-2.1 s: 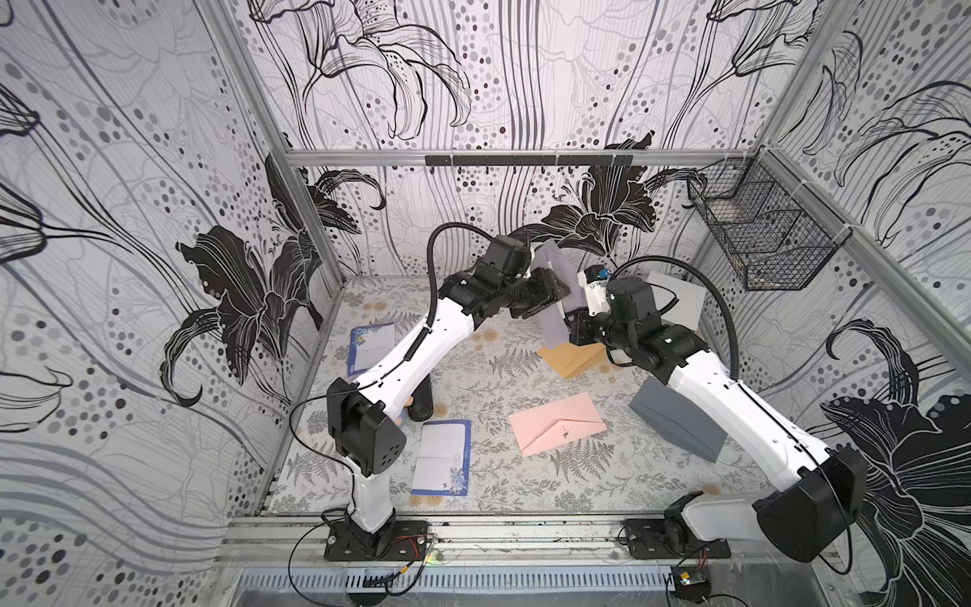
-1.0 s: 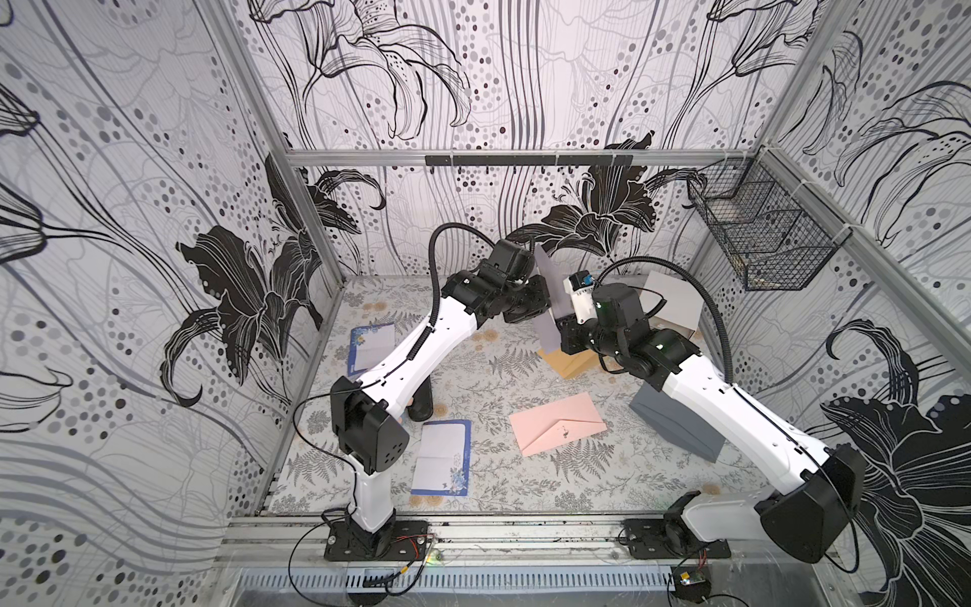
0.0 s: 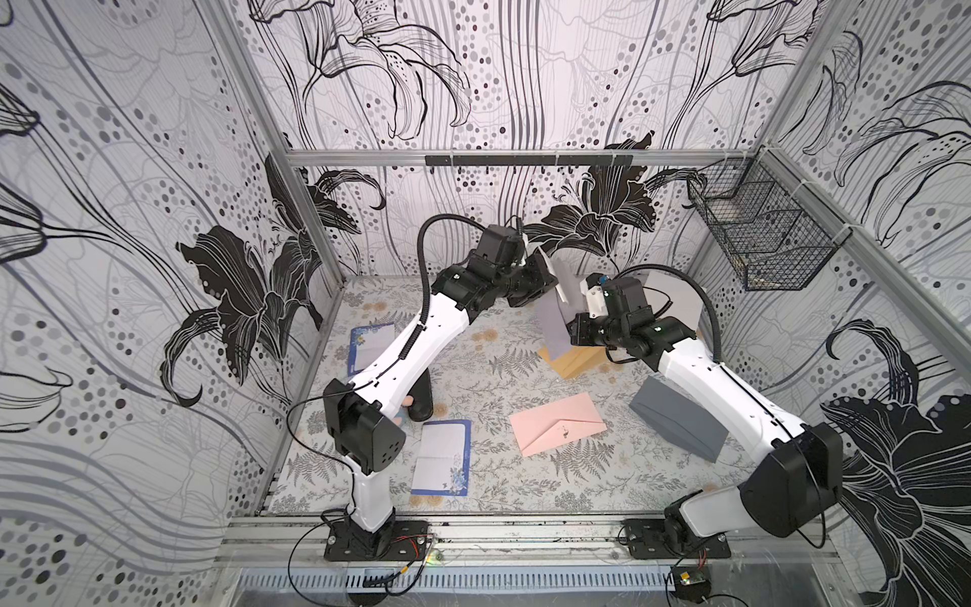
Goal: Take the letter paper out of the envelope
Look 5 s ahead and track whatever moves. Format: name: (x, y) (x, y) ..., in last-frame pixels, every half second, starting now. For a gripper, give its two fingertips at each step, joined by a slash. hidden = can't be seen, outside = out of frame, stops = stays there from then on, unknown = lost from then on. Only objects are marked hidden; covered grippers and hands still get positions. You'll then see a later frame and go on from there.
purple-gray envelope: (557, 308) (544, 310) (536, 310) stops
cream letter paper: (552, 279) (506, 303) (488, 314) (491, 314) (502, 301) (521, 297) (545, 301) (551, 303) stops
robot's left gripper: (554, 282)/(555, 281) (499, 295)/(500, 295) (493, 324)/(494, 323) (494, 321)/(495, 321) (502, 308)/(502, 307) (518, 302)/(518, 301) (540, 306)/(540, 306) (544, 309)/(545, 309) stops
robot's right gripper: (567, 328)/(568, 328) (551, 324)/(551, 324) (541, 317)/(541, 317) (543, 328)/(544, 333) (551, 315)/(557, 334) (567, 298)/(573, 316) (572, 314)/(577, 330) (573, 314)/(577, 330) (573, 314)/(577, 331) stops

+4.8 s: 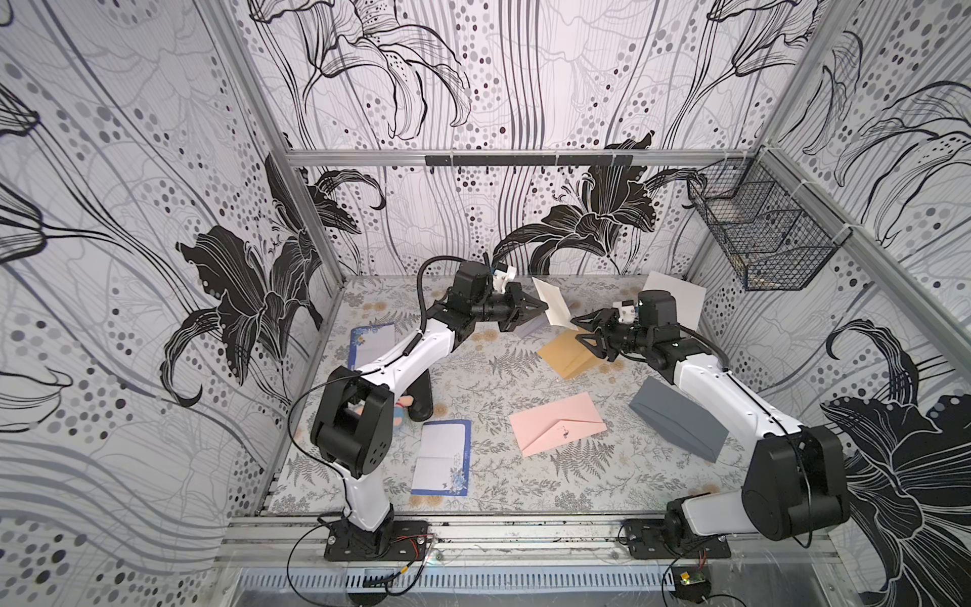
cream letter paper: (554, 303) (554, 303) (555, 306) (557, 307) (561, 306) (565, 305) (567, 301) (576, 289) (577, 272) (560, 269) (549, 284)
robot's left gripper: (548, 308)/(548, 308) (547, 309)/(548, 309) (547, 311)/(547, 310) (546, 314)/(547, 314) (551, 312)/(552, 312) (554, 313)/(555, 312) (557, 315)/(558, 315) (557, 313)/(560, 306) (512, 289)/(520, 268) (516, 292)/(526, 281) (506, 270)/(511, 265)
robot's right gripper: (572, 321)/(576, 336) (574, 323)/(576, 333) (576, 322)/(577, 327) (576, 319)/(577, 325) (575, 312)/(576, 318) (571, 313)/(571, 320) (568, 310)/(569, 316) (566, 311)/(566, 311) (582, 309)/(582, 309) (565, 293)/(565, 293) (560, 302)/(560, 302)

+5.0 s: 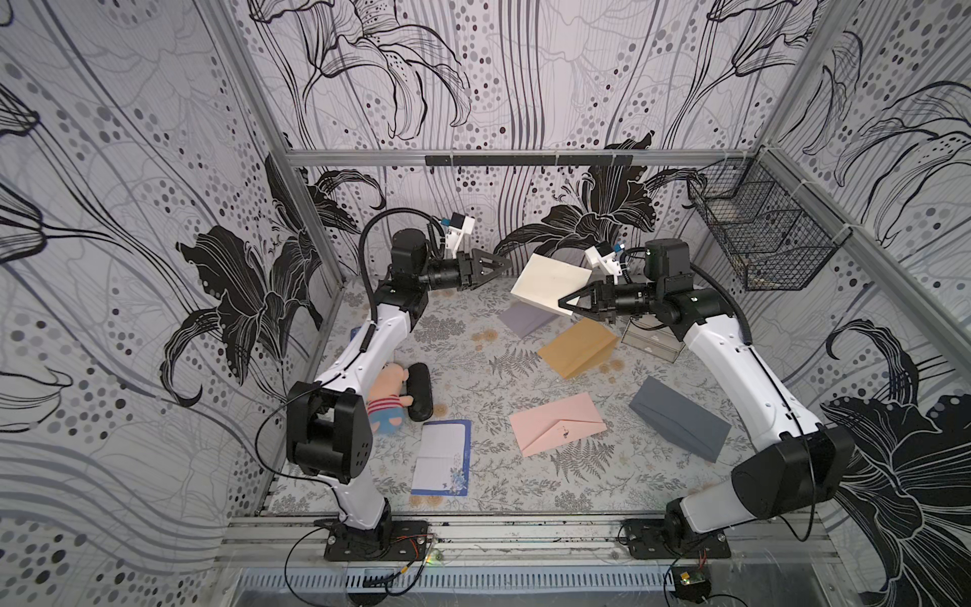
cream letter paper: (549, 284) (549, 285) (547, 292) (544, 298) (542, 302) (542, 303) (543, 306) (537, 311) hidden hidden (475, 389)
robot's left gripper: (505, 270)/(511, 264) (515, 274)/(515, 270) (517, 283)/(518, 279) (517, 289)/(518, 286) (522, 293)/(524, 291) (524, 295)/(527, 293) (526, 300)/(527, 299) (529, 304)/(530, 304) (483, 308)/(484, 308) (480, 359)/(481, 359) (491, 390)/(491, 391)
robot's right gripper: (560, 302)/(560, 302) (561, 296)/(561, 296) (561, 293)/(561, 293) (562, 296)/(562, 296) (563, 297)/(563, 297) (563, 299)/(563, 299) (563, 303)/(563, 303) (555, 315)/(557, 316) (594, 319)/(607, 323) (595, 333)/(606, 336) (596, 334)/(607, 337)

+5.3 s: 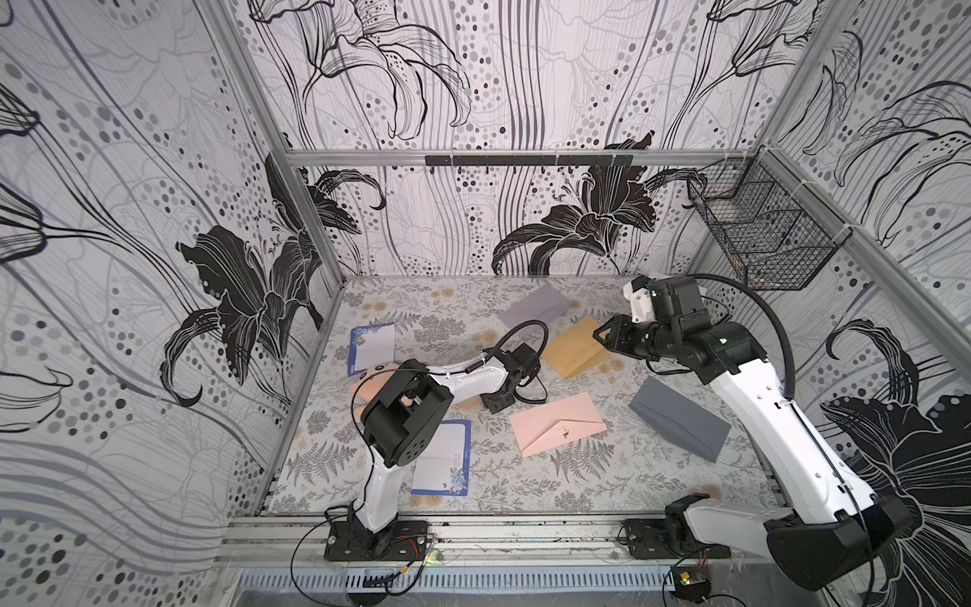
robot's left gripper: (485, 394)/(489, 401) (481, 394)/(487, 407) (473, 393)/(482, 406) (452, 397)/(461, 406) (451, 387)/(462, 396) (458, 380)/(470, 388) (476, 369)/(492, 374) (470, 377)/(486, 380) (532, 403)/(543, 405) (528, 425)/(536, 426) (529, 428)/(537, 429)
robot's right gripper: (594, 335)/(605, 338) (592, 347)/(603, 352) (590, 346)/(601, 351) (588, 345)/(598, 351) (588, 354)/(599, 360) (592, 367)/(603, 374) (585, 412)/(605, 433) (575, 424)/(595, 453) (562, 415)/(581, 446) (560, 424)/(577, 451) (565, 433)/(578, 454)

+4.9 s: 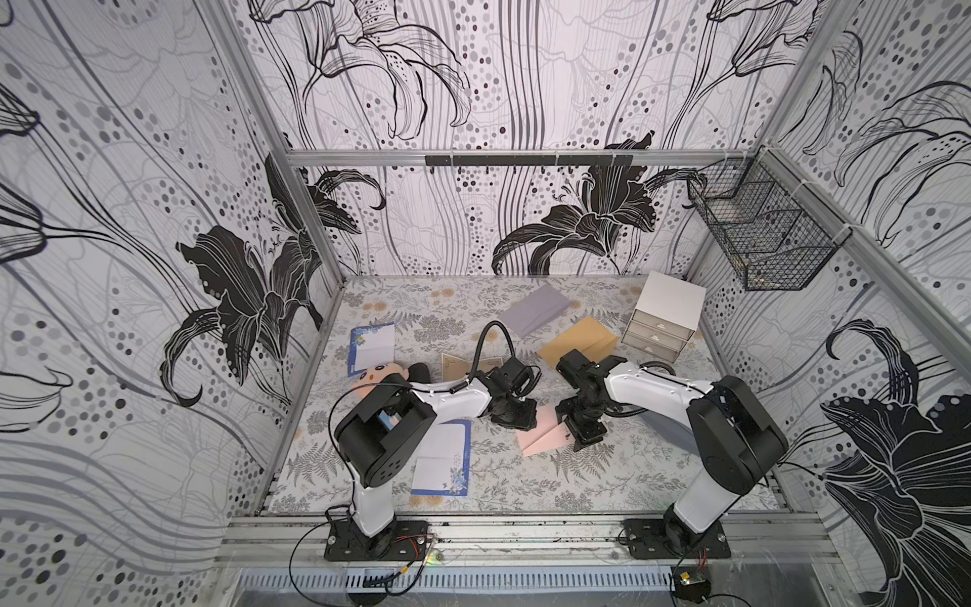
pink envelope: (557, 425) (560, 426) (569, 405) (578, 313) (546, 326) (543, 323) (537, 321) (533, 317) (534, 306) (536, 297) (540, 293)
robot's left gripper: (529, 428)/(536, 429) (531, 428)/(539, 429) (537, 371)/(559, 372) (519, 306)/(535, 303) (513, 305)/(526, 304) (497, 311)/(511, 304) (519, 325)/(528, 318) (526, 310)/(526, 310) (528, 300)/(528, 300) (529, 288)/(529, 287) (529, 286)/(529, 285)
robot's right gripper: (562, 429)/(576, 451) (573, 444)/(577, 451) (591, 407)/(591, 407) (602, 316)/(602, 316) (575, 322)/(575, 322) (571, 319)/(571, 319) (562, 316)/(562, 316) (558, 312)/(558, 312) (556, 318)/(563, 328) (546, 315)/(552, 326) (548, 312)/(550, 322)

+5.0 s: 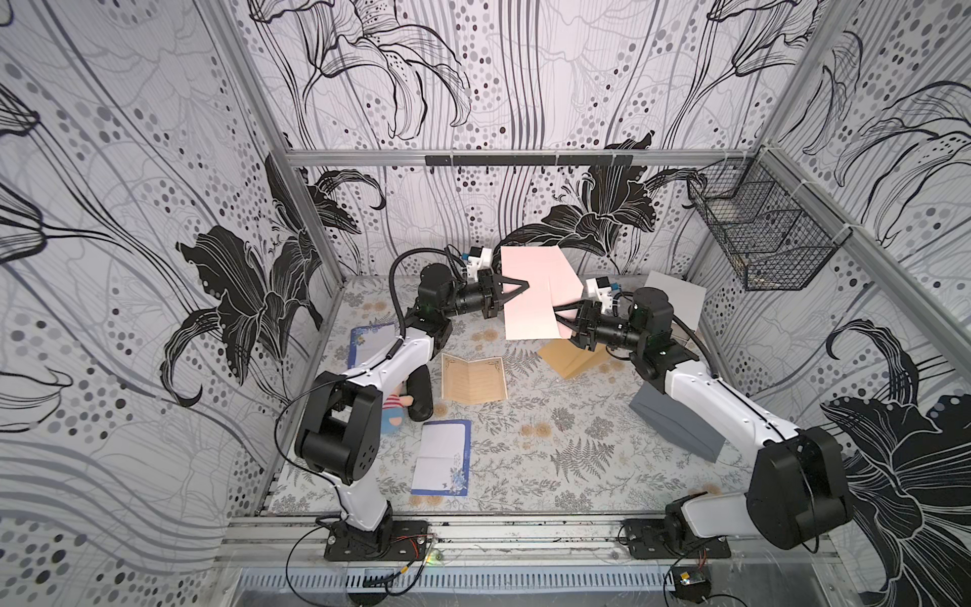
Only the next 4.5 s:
pink envelope: (540, 293) (542, 294) (578, 290) (578, 261) (563, 270) (556, 274) (553, 277) (552, 280) stops
robot's left gripper: (529, 286)/(529, 285) (531, 287)/(531, 287) (513, 283)/(523, 268) (547, 252)/(556, 244) (557, 267)/(564, 262) (553, 275)/(563, 269) (551, 279)/(558, 276) stops
robot's right gripper: (548, 312)/(550, 322) (549, 315)/(549, 320) (582, 313)/(582, 313) (587, 288)/(587, 288) (572, 295)/(572, 295) (564, 301)/(564, 301) (562, 304)/(563, 303) (564, 306)/(564, 306) stops

